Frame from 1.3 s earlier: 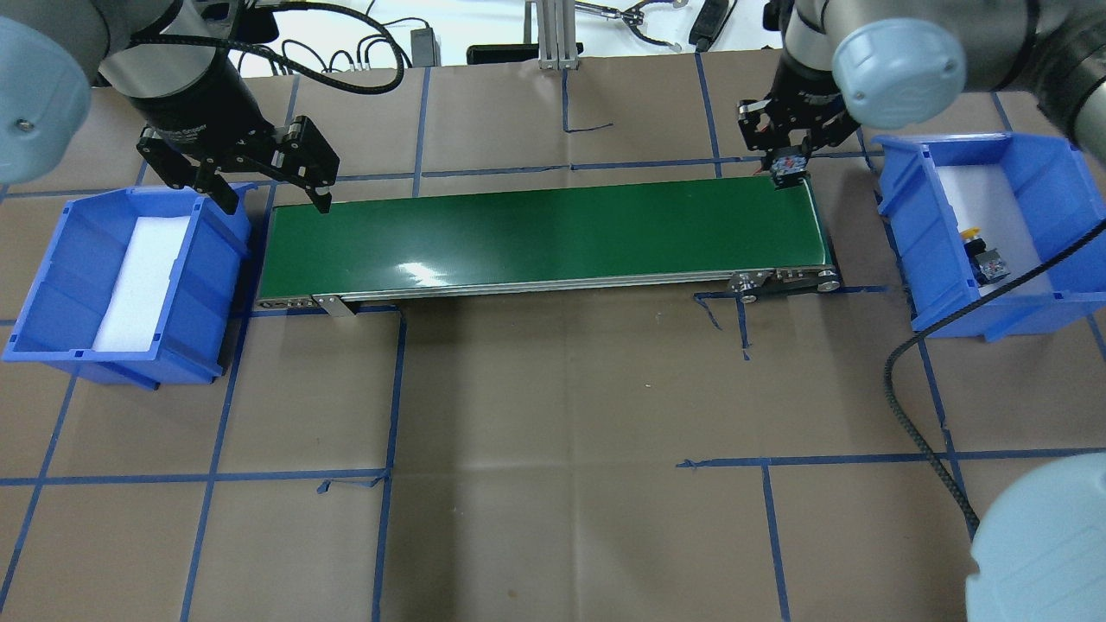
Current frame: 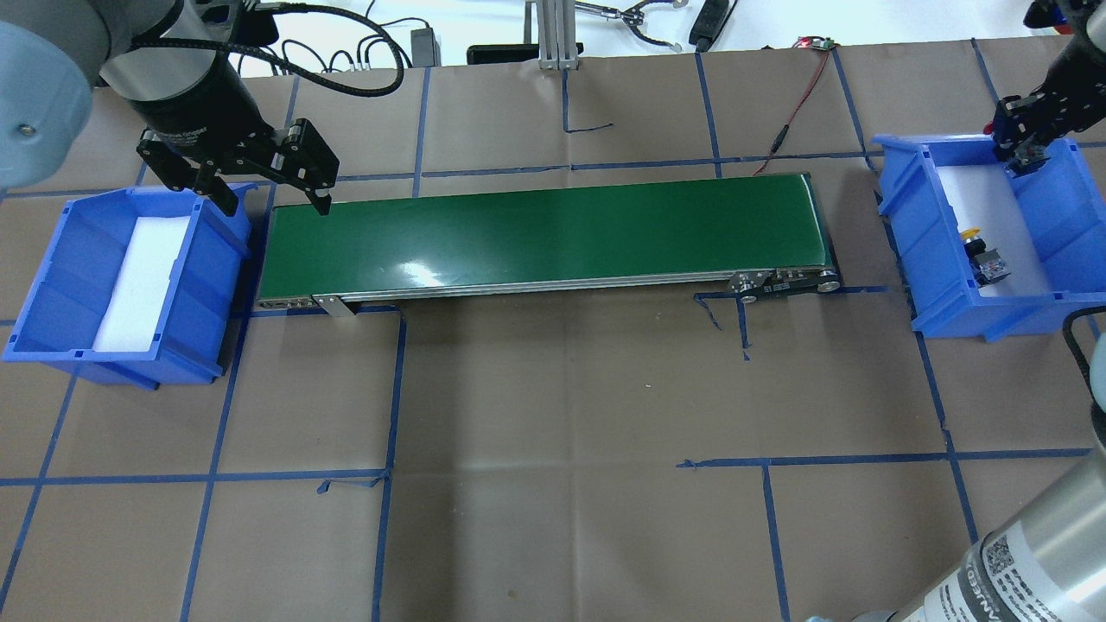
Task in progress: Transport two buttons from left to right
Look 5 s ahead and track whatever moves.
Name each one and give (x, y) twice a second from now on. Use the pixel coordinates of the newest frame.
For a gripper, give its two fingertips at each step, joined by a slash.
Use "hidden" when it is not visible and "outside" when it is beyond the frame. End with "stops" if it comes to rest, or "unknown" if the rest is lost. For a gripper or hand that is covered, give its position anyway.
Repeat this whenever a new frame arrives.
red-capped push button: (1020, 152) (991, 172) (969, 188) stops
robot's right gripper: (1003, 153)/(1032, 149) (968, 176)/(995, 174) (954, 189)/(980, 188) (947, 187)/(989, 186) (972, 146)/(1040, 142) (971, 79)/(1047, 83) (866, 121)/(952, 140) (772, 189)/(863, 200) (753, 210)/(846, 210) (755, 203)/(849, 203) (754, 200)/(848, 200)

